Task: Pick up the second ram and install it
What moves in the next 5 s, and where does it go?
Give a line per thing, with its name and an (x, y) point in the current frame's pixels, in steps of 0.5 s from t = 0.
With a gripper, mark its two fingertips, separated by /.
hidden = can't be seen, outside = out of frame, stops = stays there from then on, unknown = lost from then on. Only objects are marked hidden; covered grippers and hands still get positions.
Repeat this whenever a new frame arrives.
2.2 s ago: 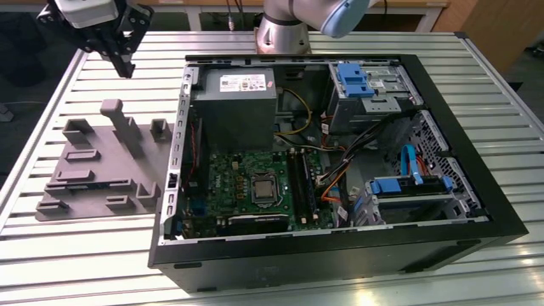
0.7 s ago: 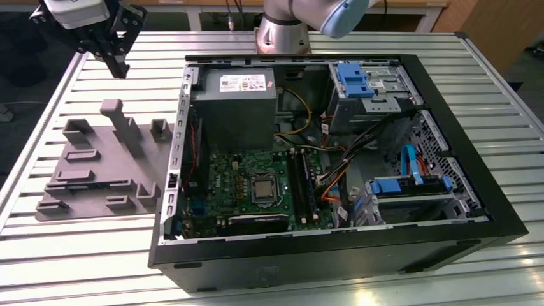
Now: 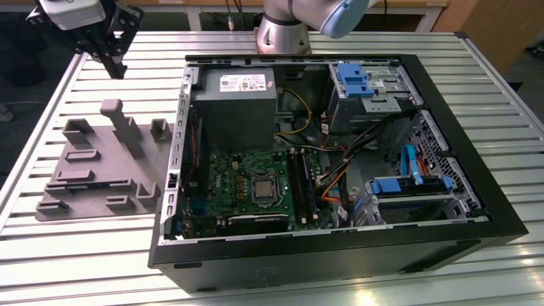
gripper: (123, 81)/(122, 81) (122, 82)/(121, 82) (120, 83)/(119, 83) (118, 84)/(117, 84) (116, 84)/(116, 84) (114, 85)/(114, 85) (112, 86)/(112, 86) (110, 86)/(110, 86) (109, 87)/(108, 87) stops

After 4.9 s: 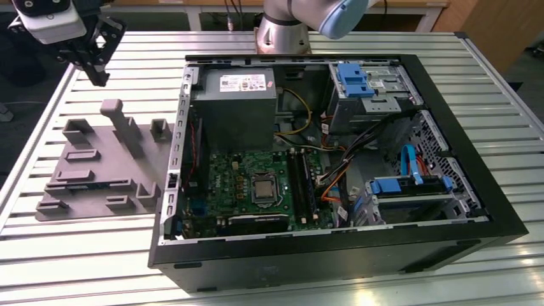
gripper: (105, 88)/(105, 88) (104, 89)/(103, 89) (102, 90)/(101, 90) (100, 91)/(99, 91) (97, 92)/(97, 92) (95, 92)/(95, 92) (93, 93)/(92, 93) (90, 94)/(90, 94) (85, 95)/(84, 95) (73, 95)/(73, 95) (62, 95)/(61, 95)

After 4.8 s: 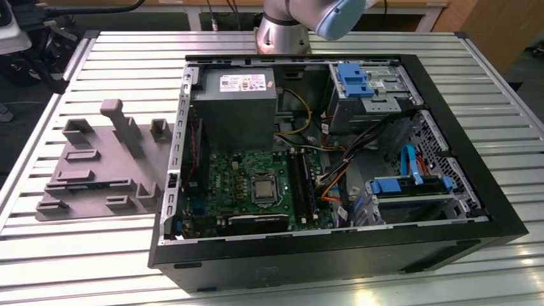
gripper: (65, 95)/(65, 95) (58, 95)/(57, 95) (50, 96)/(49, 96) (47, 96)/(47, 96) stops

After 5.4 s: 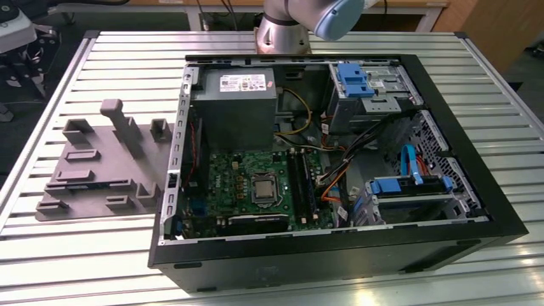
gripper: (44, 101)/(44, 101) (44, 102)/(44, 102) (44, 103)/(44, 103) (44, 104)/(44, 104) (45, 106)/(44, 106) (45, 107)/(45, 107) (49, 108)/(49, 108) (52, 109)/(52, 110) (54, 112)/(54, 112) stops

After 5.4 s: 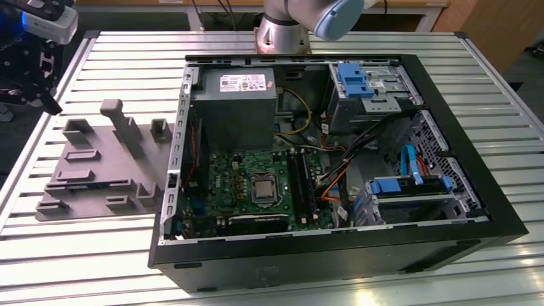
gripper: (58, 116)/(58, 116) (58, 118)/(57, 118) (57, 120)/(57, 120) (59, 123)/(59, 123) (59, 126)/(59, 126) (63, 126)/(55, 135) (65, 129)/(58, 138) (66, 133)/(59, 143) (67, 137)/(60, 147) (68, 140)/(63, 150) (65, 145)/(59, 155)

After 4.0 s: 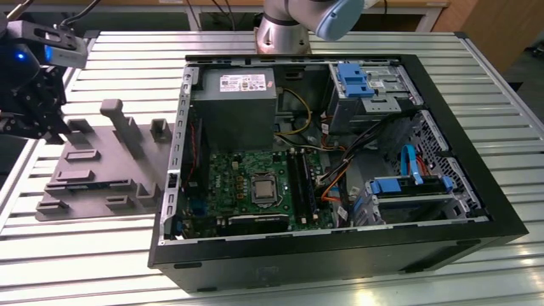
gripper: (67, 137)/(60, 147) (68, 140)/(63, 150) (65, 145)/(59, 155) (64, 149)/(59, 159) (66, 150)/(61, 161) (68, 151)/(63, 164) (71, 155)/(65, 168) (72, 157)/(66, 171) (73, 161)/(67, 174) (73, 164)/(68, 178) (74, 166)/(68, 180)

